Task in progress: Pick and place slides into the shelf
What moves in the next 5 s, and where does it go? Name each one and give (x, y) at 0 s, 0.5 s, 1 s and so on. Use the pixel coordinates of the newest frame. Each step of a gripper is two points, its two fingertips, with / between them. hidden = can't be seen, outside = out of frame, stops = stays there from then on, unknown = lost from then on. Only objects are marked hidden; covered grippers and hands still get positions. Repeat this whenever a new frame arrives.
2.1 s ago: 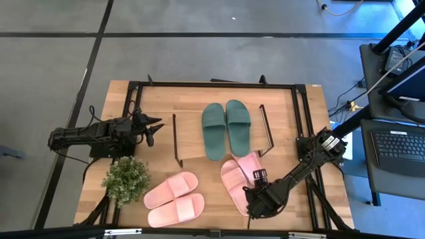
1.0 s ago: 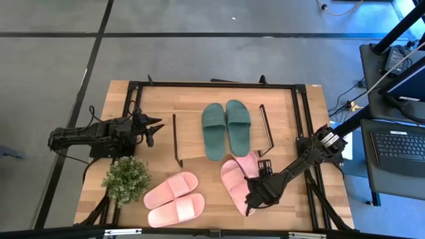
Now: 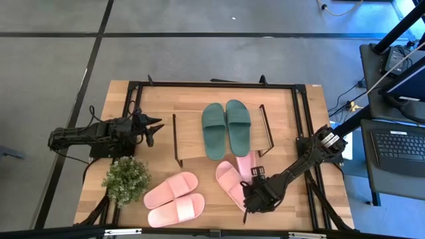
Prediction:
pink slide: (248, 167) (247, 160) (245, 149) (243, 144) stops
pink slide: (234, 187) (234, 187) (234, 187) (234, 187) (234, 187) (234, 187) (234, 187) (232, 187) (228, 183) (226, 179) (226, 176)
robot's right gripper: (257, 192)/(256, 184) (249, 190)/(247, 182) (247, 178)/(246, 171) (250, 178)/(249, 170) (250, 191)/(248, 183) (237, 189)/(234, 181) (233, 186)/(231, 180) (230, 185)/(228, 179) (226, 177)/(225, 171) (223, 170)/(223, 170) (223, 166)/(223, 166)

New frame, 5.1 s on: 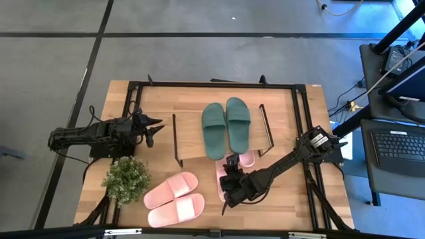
pink slide: (226, 176) (225, 175) (224, 175) (224, 175) (224, 175) (224, 175) (223, 165) (222, 155) (222, 152) (222, 148) (222, 147)
robot's right gripper: (223, 166)/(223, 166) (223, 168)/(223, 164) (224, 171)/(224, 167) (223, 177)/(222, 167) (227, 216)/(226, 203) (229, 219)/(228, 207) (224, 210)/(224, 198) (221, 191)/(222, 180) (223, 184)/(225, 173) (224, 190)/(224, 179) (242, 186)/(244, 175)

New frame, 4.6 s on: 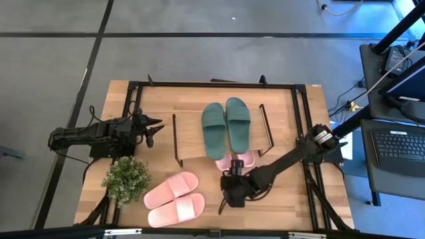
green slide: (238, 125) (238, 125) (238, 125) (238, 125) (238, 125) (238, 125) (233, 126) (232, 126) (231, 126) (229, 127) (227, 129)
green slide: (214, 131) (214, 131) (214, 131) (214, 131) (214, 131) (214, 131) (209, 131) (208, 131) (207, 131) (205, 131) (201, 133)
wooden shelf with black frame: (222, 134) (222, 134) (222, 134) (222, 134) (222, 134) (222, 134) (217, 135) (215, 135) (214, 135) (212, 135) (208, 136)
robot's right gripper: (226, 188)/(227, 176) (243, 189)/(245, 178) (259, 187)/(263, 176) (262, 164)/(270, 154) (274, 120)/(283, 113) (275, 129)/(284, 123) (262, 135)/(270, 128) (259, 133)/(267, 126) (264, 126)/(272, 120) (261, 134)/(269, 127) (255, 137)/(263, 131)

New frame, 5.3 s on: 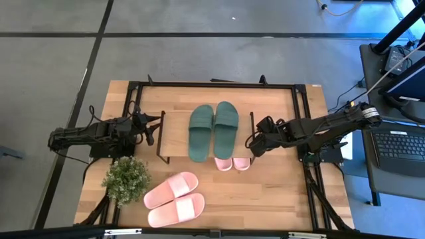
robot's left gripper: (161, 119)/(163, 123) (160, 117)/(162, 122) (144, 100)/(148, 102) (145, 111)/(145, 114) (161, 150)/(159, 153) (164, 167)/(163, 170) (164, 198)/(162, 202) (168, 197)/(162, 206) (167, 201)/(157, 214) (169, 203)/(162, 214) (179, 202)/(171, 213)
robot's right gripper: (253, 138)/(261, 132) (256, 135)/(264, 129) (256, 133)/(265, 127) (257, 133)/(265, 126) stops

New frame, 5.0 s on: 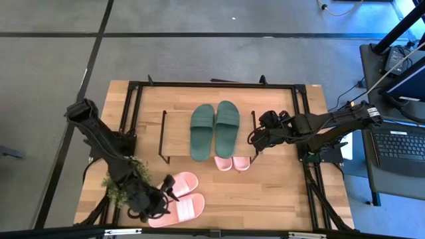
pink slide: (177, 210) (177, 210) (177, 210) (177, 210) (177, 210) (178, 210) (201, 185) (201, 187) (204, 190) (210, 192) (213, 194)
robot's left gripper: (179, 202)/(171, 213) (185, 206)/(178, 216) (187, 202)/(181, 211) (188, 202)/(182, 210) (187, 203)/(183, 208) (189, 201)/(188, 201) (204, 169)/(204, 169) (201, 168)/(201, 168) (205, 172)/(205, 172) (205, 175)/(205, 175) (208, 178)/(208, 178)
robot's right gripper: (256, 130)/(264, 123) (254, 131)/(263, 124) (254, 134)/(262, 127) (254, 135)/(261, 127) (257, 133)/(264, 124) (270, 127)/(277, 118) (280, 120)/(288, 111) (291, 113)/(299, 105) (297, 111)/(303, 102) stops

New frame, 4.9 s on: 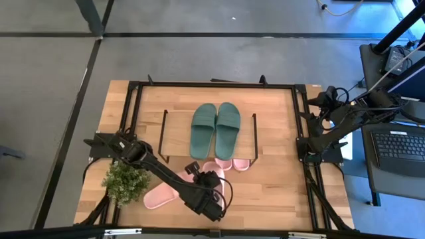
pink slide: (214, 191) (208, 208) (206, 199) (207, 188) (207, 188) (206, 184) (203, 178) (203, 178) (203, 178) (202, 172) (202, 165)
robot's left gripper: (208, 175)/(208, 175) (205, 191)/(205, 191) (200, 184)/(200, 184) (200, 172)/(200, 172) (200, 171)/(202, 174) (196, 168)/(199, 175) (197, 171)/(201, 178) (217, 208)/(219, 217) (214, 214)/(215, 222) (205, 203)/(207, 211) (204, 193)/(206, 201)

